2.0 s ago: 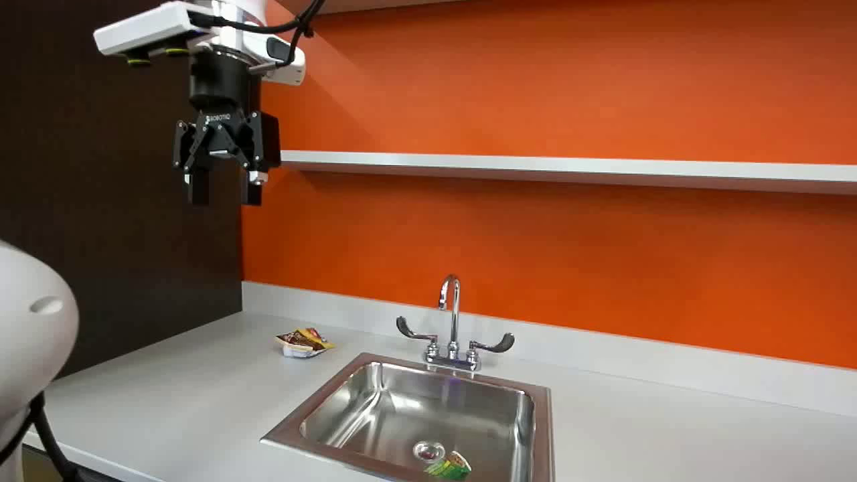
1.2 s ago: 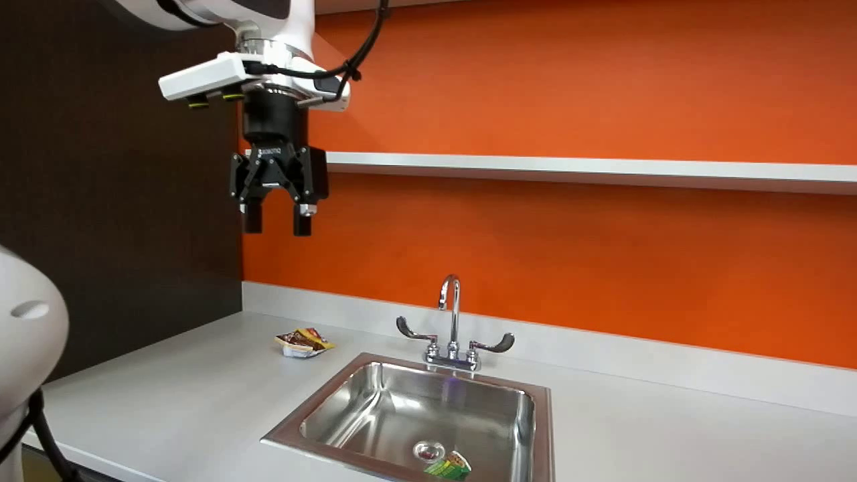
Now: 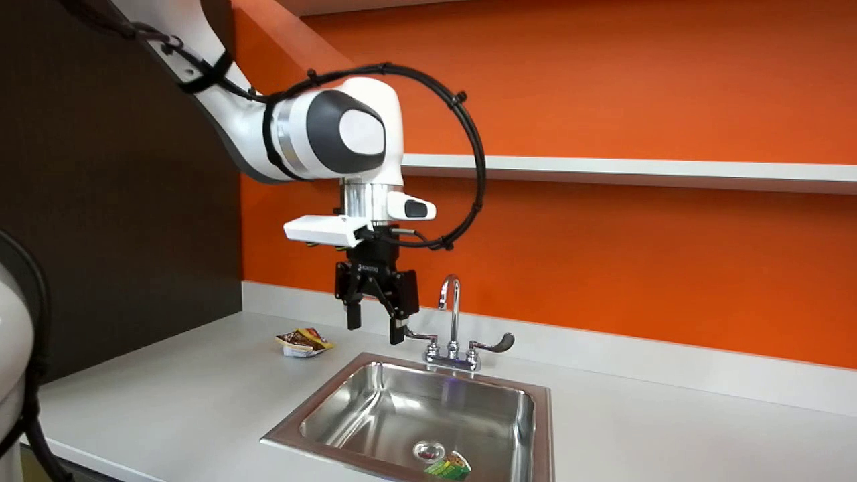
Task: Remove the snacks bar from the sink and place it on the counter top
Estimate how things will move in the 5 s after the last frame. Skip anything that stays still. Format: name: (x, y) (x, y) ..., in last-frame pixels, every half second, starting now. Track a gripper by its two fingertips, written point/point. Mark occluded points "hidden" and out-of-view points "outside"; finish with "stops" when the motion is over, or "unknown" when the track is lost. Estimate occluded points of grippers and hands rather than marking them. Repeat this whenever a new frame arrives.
gripper: (398, 342)/(355, 330) (428, 375)/(387, 360) (451, 389)/(412, 376) (457, 410)/(419, 396) (456, 429)/(420, 414) (456, 439)/(420, 424) (456, 439)/(420, 424) (455, 450)/(419, 434) (456, 469)/(420, 451) (462, 478)/(426, 460) outside/(426, 464)

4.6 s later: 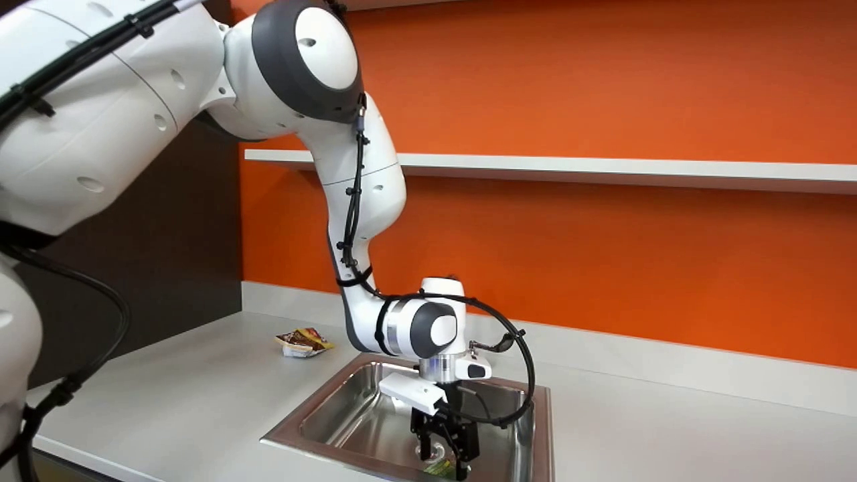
green snack bar: (445, 471) (445, 471) (445, 471) (445, 471) (445, 471) (445, 472) (444, 472) (436, 454) (427, 437) (405, 423) (379, 406)
gripper: (462, 479)/(426, 461) outside/(426, 465) outside/(425, 467) outside/(426, 467) outside/(427, 467) outside/(432, 475) outside/(435, 475) (450, 460)/(435, 453) (437, 441)/(421, 434) (414, 426)/(398, 420) (391, 409)/(373, 407)

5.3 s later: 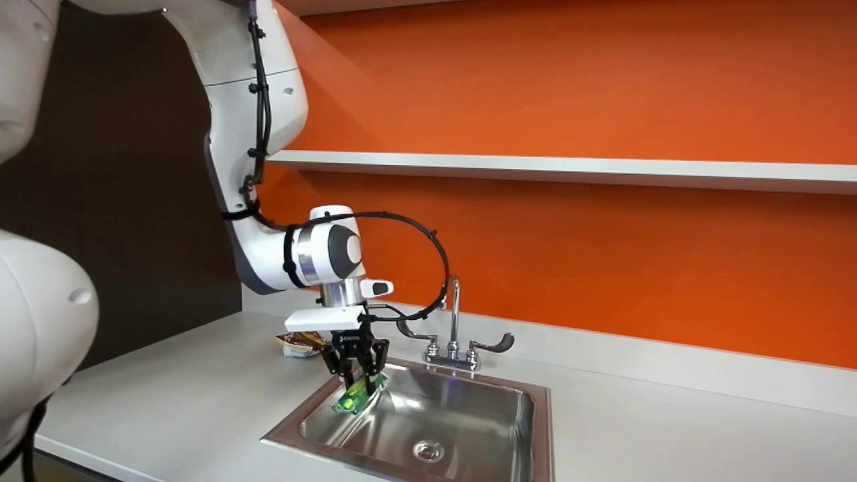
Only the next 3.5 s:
green snack bar: (360, 394) (325, 382) (296, 381) (280, 388) (277, 394) stops
gripper: (372, 393)/(353, 393) (338, 379)/(319, 382) (307, 375)/(287, 379) (294, 384)/(274, 388) (294, 386)/(267, 392) (305, 378)/(261, 388) (316, 372)/(273, 380) (325, 367)/(283, 369)

